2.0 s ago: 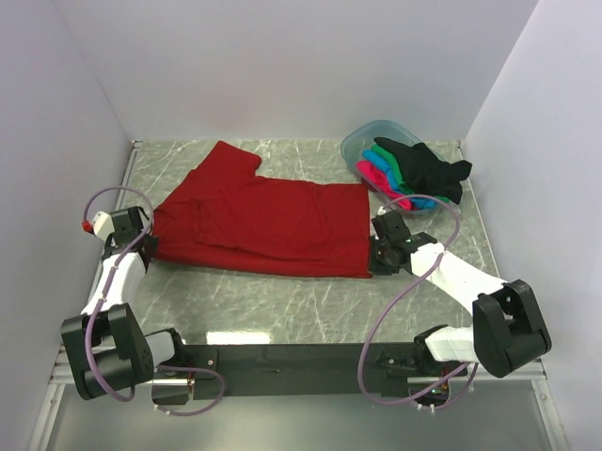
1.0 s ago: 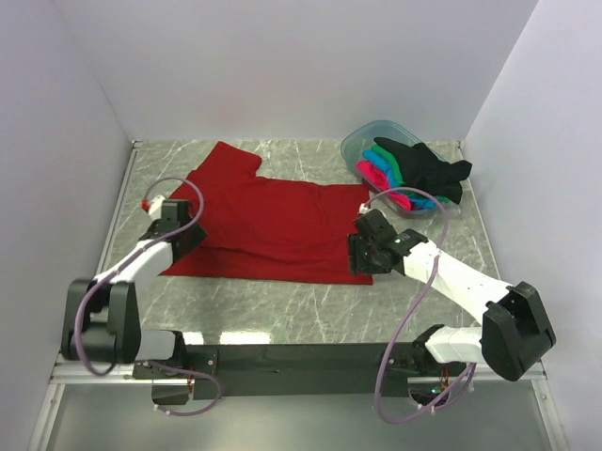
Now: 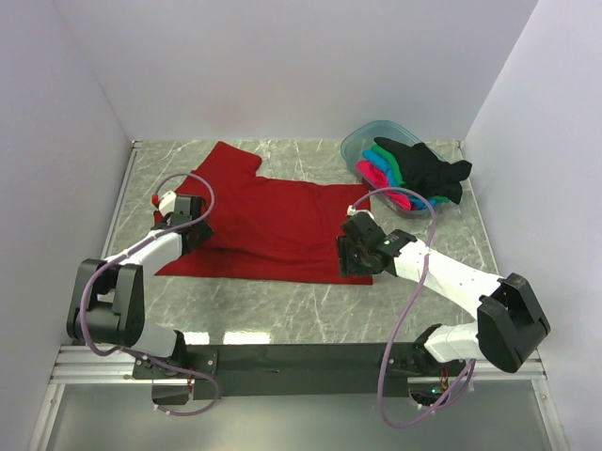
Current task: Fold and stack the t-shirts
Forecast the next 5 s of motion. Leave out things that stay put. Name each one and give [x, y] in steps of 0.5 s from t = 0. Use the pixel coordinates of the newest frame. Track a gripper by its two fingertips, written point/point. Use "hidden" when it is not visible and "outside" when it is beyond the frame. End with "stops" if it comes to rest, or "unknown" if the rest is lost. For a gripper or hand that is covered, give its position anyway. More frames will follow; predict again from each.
robot's left gripper: [193, 243]/[204, 234] [196, 246]/[204, 240] [206, 240]/[206, 240] [226, 209]/[226, 209] [237, 202]/[251, 196] [241, 159]/[261, 152] [238, 160]/[256, 155] [242, 164]/[261, 159] [250, 162]/[255, 160] [245, 168]/[245, 168] [229, 168]/[229, 168]
robot's right gripper: [341, 273]/[360, 270] [341, 273]/[360, 271] [341, 273]/[360, 271] [342, 273]/[360, 271] [341, 275]/[360, 273] [327, 252]/[346, 250] [323, 253]/[342, 251] [332, 233]/[350, 233] [335, 216]/[353, 218] [346, 194]/[363, 198] [349, 190]/[365, 194]

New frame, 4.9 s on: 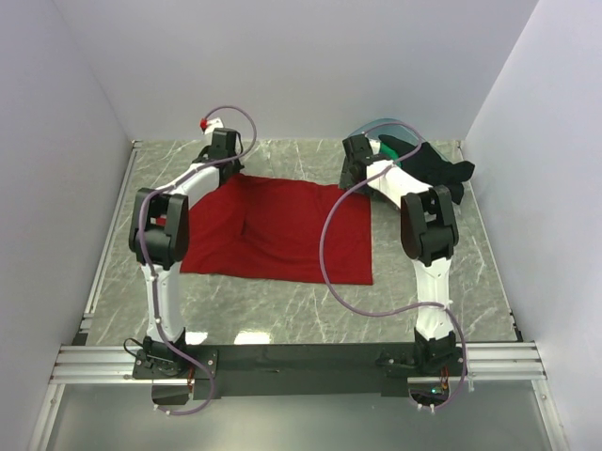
red t-shirt: [262, 225] [262, 232] [261, 235] [261, 236] [261, 236] [261, 237] [258, 241] stops
pile of black, green, blue and pink t-shirts: [417, 173] [421, 172] [428, 170] stops
robot's left gripper: [232, 167]/[232, 167] [220, 188]/[220, 188] [212, 193]/[212, 193] [212, 209]/[212, 209] [213, 211]/[213, 211] [210, 211]/[210, 211] [201, 215]/[201, 215] [195, 233]/[195, 233] [185, 248]/[198, 239] [189, 236]/[205, 225] [193, 229]/[210, 220]
robot's right gripper: [348, 190]/[365, 193] [354, 191]/[370, 194] [360, 190]/[376, 194] [352, 181]/[368, 186] [346, 190]/[360, 193] [355, 195]/[355, 195] [359, 201]/[359, 201] [363, 226]/[363, 226] [361, 244]/[375, 245] [340, 231]/[357, 232] [324, 246]/[339, 246]

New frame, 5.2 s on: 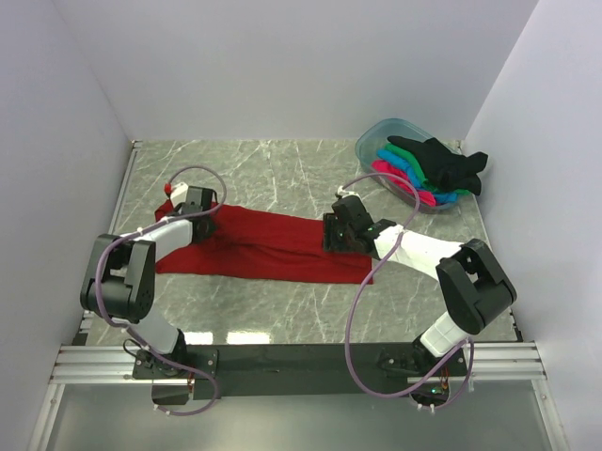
red t-shirt: [257, 245] [257, 246] [258, 246] [258, 246] [260, 244] [265, 248] [268, 252] stops
robot's left gripper: [197, 234]/[204, 230] [193, 249]/[193, 249] [173, 252]/[185, 238] [187, 245]/[201, 231] [203, 221]/[216, 210] [214, 208]/[228, 200] [198, 195]/[216, 186] [185, 230]/[201, 218] [184, 225]/[200, 212] [199, 231]/[214, 221] [213, 225]/[213, 225]
robot's right gripper: [323, 245]/[338, 245] [322, 246]/[337, 245] [320, 250]/[334, 249] [320, 251]/[334, 251] [318, 259]/[332, 258] [295, 297]/[309, 293] [290, 246]/[306, 242] [304, 240]/[319, 237] [291, 255]/[306, 250] [290, 253]/[305, 248] [295, 253]/[310, 249]

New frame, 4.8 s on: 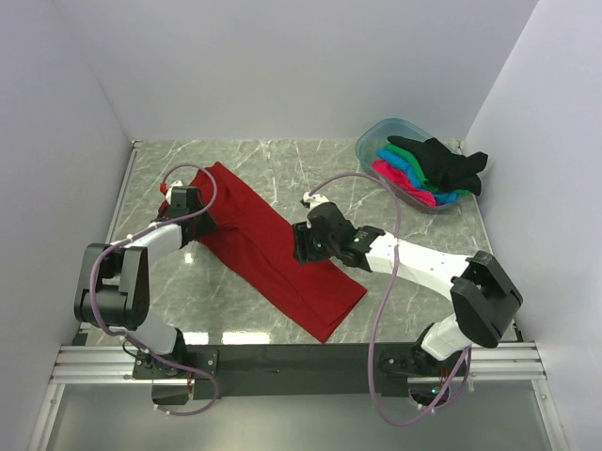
robot's left gripper: [206, 229]/[213, 224] [216, 224]/[216, 224] [215, 229]/[216, 229] [192, 213]/[204, 205] [191, 216]/[201, 209] [184, 208]/[193, 202] [184, 207]/[184, 207] [175, 205]/[175, 205] [180, 208]/[186, 204] [182, 203]/[187, 199] [184, 207]/[189, 203]
robot's right gripper: [294, 255]/[309, 250] [297, 254]/[312, 249] [298, 254]/[313, 249] [300, 256]/[315, 251] [305, 258]/[320, 253] [306, 259]/[321, 255] [306, 259]/[321, 255] [304, 262]/[320, 257] [304, 264]/[319, 259] [303, 267]/[318, 262] [302, 269]/[317, 264]

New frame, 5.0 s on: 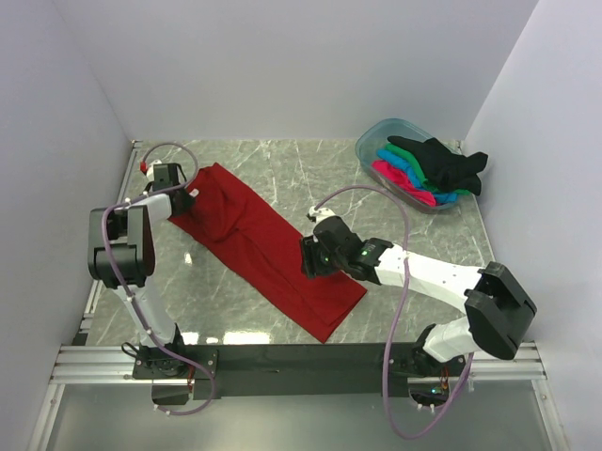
robot's left gripper: [184, 207]/[189, 203] [185, 200]/[190, 196] [187, 199]/[190, 196] [190, 199]/[190, 199] [183, 202]/[183, 202] [181, 205]/[188, 200] [188, 200]/[194, 196] [190, 199]/[190, 199] [178, 203]/[178, 203] [175, 210]/[177, 209] [179, 210]/[179, 210]

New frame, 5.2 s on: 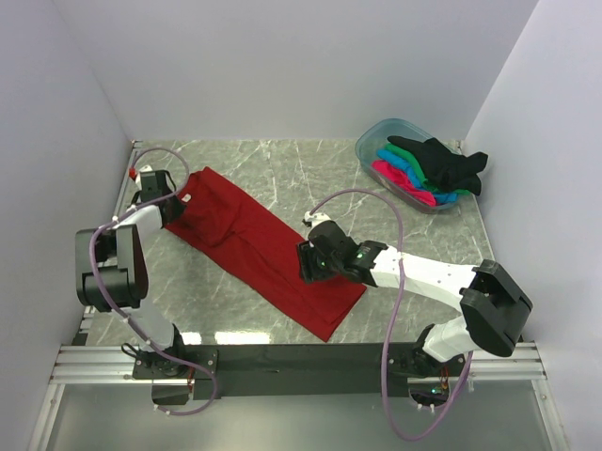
red t-shirt: [262, 253] [262, 253] [263, 253] [263, 252] [266, 249] [274, 245] stops
robot's left gripper: [178, 211]/[178, 211] [170, 214]/[170, 214] [164, 222]/[174, 215] [187, 214]/[196, 207] [212, 188]/[222, 183] [248, 172]/[259, 168] [260, 166]/[274, 162] [230, 160]/[249, 153] [243, 279]/[263, 274] [237, 319]/[256, 312] [239, 331]/[255, 325]
robot's right gripper: [300, 275]/[315, 270] [300, 276]/[315, 270] [305, 278]/[320, 272] [309, 289]/[324, 284] [289, 303]/[303, 297] [278, 311]/[292, 305] [273, 306]/[289, 299] [298, 299]/[315, 292] [310, 320]/[327, 314] [304, 329]/[321, 323] [302, 331]/[319, 325]

